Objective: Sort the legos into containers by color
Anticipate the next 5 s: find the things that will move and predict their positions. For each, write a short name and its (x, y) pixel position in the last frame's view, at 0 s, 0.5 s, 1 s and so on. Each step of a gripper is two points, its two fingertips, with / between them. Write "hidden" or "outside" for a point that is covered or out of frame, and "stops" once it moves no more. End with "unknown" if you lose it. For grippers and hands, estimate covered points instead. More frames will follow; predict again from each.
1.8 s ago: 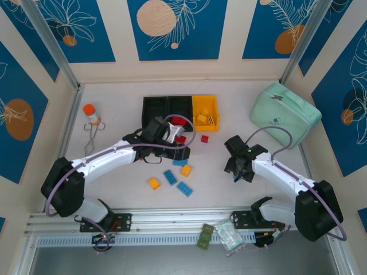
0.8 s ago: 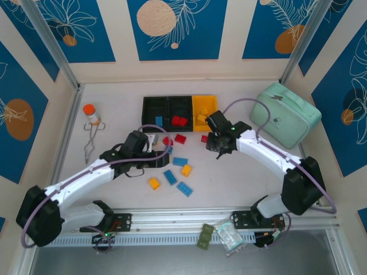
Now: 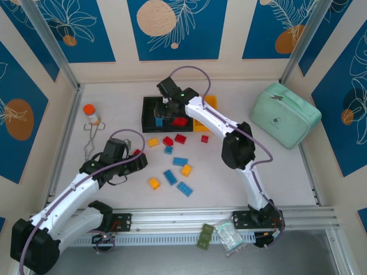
small red lego brick: (205, 139) (205, 139) hidden hidden hidden hidden hidden hidden hidden hidden (179, 113)
robot's left gripper: (134, 165)/(145, 161) (133, 170)/(143, 165) (133, 170)/(143, 165) (141, 167)/(151, 162) (158, 156)/(169, 154) (158, 156)/(170, 154) (158, 157)/(169, 155) (154, 160)/(165, 158) (149, 162)/(161, 160) (147, 163)/(159, 161) (146, 164)/(158, 161)
robot's right gripper: (160, 115)/(165, 115) (150, 117)/(155, 117) (148, 116)/(157, 116) (165, 122)/(176, 122) (194, 135)/(207, 137) (199, 137)/(211, 138) (203, 138)/(209, 139) (199, 134)/(204, 135) (182, 119)/(187, 119) (180, 112)/(185, 112) (176, 109)/(185, 109)

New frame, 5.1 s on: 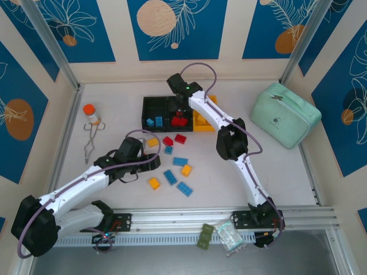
long red lego brick: (139, 154) (139, 154) hidden hidden hidden hidden hidden hidden (184, 115) (185, 115) hidden
robot's left gripper: (146, 164)/(158, 161) (138, 163)/(151, 159) (132, 162)/(147, 157) (131, 157)/(145, 151) (136, 154)/(143, 151) (140, 151)/(146, 149) (155, 135)/(161, 133) (172, 120)/(178, 119) (183, 111)/(189, 110) (181, 112)/(191, 110) (173, 118)/(185, 116)
robot's right gripper: (176, 109)/(185, 108) (180, 114)/(191, 114) (185, 144)/(196, 143) (190, 160)/(201, 159) (190, 160)/(201, 159) (184, 160)/(195, 159) (190, 159)/(200, 158) (200, 157)/(210, 158) (205, 155)/(216, 156) (208, 156)/(220, 158) (201, 159)/(215, 160)

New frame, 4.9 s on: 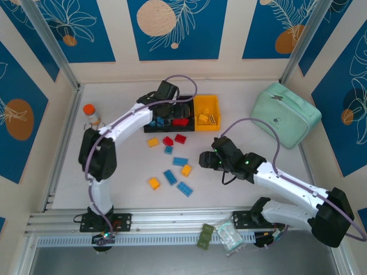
yellow lego brick: (186, 170) (186, 170) (189, 172) (192, 174) (193, 175) (193, 176) (197, 152) hidden hidden hidden hidden
robot's left gripper: (176, 115)/(186, 114) (158, 147)/(170, 147) (153, 157)/(165, 156) (154, 158)/(166, 156) (157, 158)/(168, 156) (157, 159)/(168, 157) (162, 156)/(172, 154) (164, 154)/(174, 151) (163, 154)/(173, 151) (160, 153)/(170, 150) (149, 162)/(160, 159)
robot's right gripper: (203, 159)/(217, 160) (192, 163)/(207, 165) (183, 164)/(198, 165) (190, 167)/(197, 168) (190, 169)/(201, 170) (193, 172)/(198, 172) (196, 145)/(202, 146) (203, 113)/(208, 113) (202, 102)/(207, 103) (200, 104)/(209, 105) (196, 116)/(206, 117)

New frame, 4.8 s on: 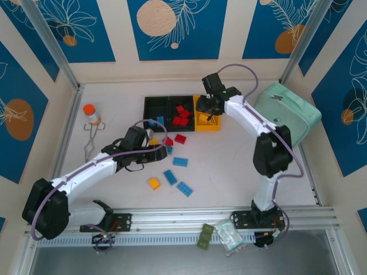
yellow lego brick: (154, 183) (154, 183) (154, 183) hidden hidden hidden hidden hidden hidden (210, 107) (210, 107)
robot's left gripper: (154, 156)/(165, 153) (143, 171)/(156, 168) (144, 187)/(157, 183) (148, 185)/(158, 183) (152, 173)/(158, 173) (170, 148)/(176, 148) (191, 127)/(196, 127) (202, 116)/(207, 117) (202, 109)/(211, 110) (196, 112)/(207, 113) (172, 134)/(183, 135)
robot's right gripper: (201, 108)/(211, 110) (192, 139)/(203, 139) (194, 158)/(205, 158) (191, 159)/(202, 159) (190, 160)/(201, 160) (205, 158)/(215, 160) (221, 160)/(231, 164) (222, 161)/(232, 165) (222, 162)/(232, 166) (220, 163)/(230, 167) (208, 162)/(220, 165)

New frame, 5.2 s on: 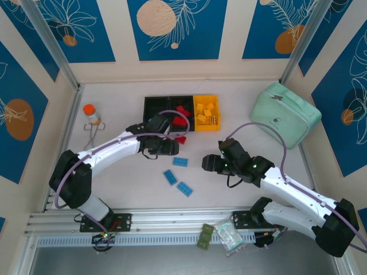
long blue lego brick: (170, 177) (170, 177) (167, 179) (164, 176) (159, 159) (156, 140) (156, 121) (155, 111) (153, 113) stops
robot's left gripper: (163, 150)/(175, 151) (159, 173)/(174, 172) (163, 177)/(171, 176) (163, 175)/(169, 174) (157, 158)/(162, 157) (153, 130)/(158, 129) (152, 111)/(157, 110) (151, 109)/(157, 108) (149, 107)/(158, 106) (156, 120)/(167, 121) (159, 145)/(171, 147)
robot's right gripper: (206, 162)/(218, 164) (208, 164)/(220, 166) (210, 166)/(222, 169) (209, 165)/(221, 168) (198, 167)/(209, 167) (194, 157)/(205, 158) (194, 155)/(206, 155) (196, 154)/(208, 156) (196, 155)/(208, 156) (201, 158)/(213, 160) (201, 163)/(214, 164)

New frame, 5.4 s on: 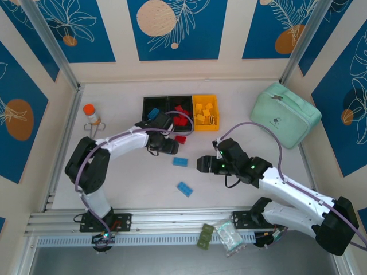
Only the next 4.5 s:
robot's left gripper: (162, 148)/(174, 150) (163, 151)/(171, 153) (164, 150)/(170, 151) (157, 142)/(163, 142) (152, 118)/(158, 117) (153, 112)/(159, 111) (154, 111)/(163, 110) (151, 113)/(161, 112) (144, 141)/(154, 139) (138, 170)/(148, 166)
robot's right gripper: (199, 164)/(212, 164) (199, 164)/(212, 164) (198, 164)/(211, 164) (194, 160)/(207, 160) (188, 151)/(201, 151) (189, 150)/(202, 151) (191, 150)/(204, 151) (191, 153)/(205, 153) (189, 167)/(202, 165) (184, 188)/(197, 182)

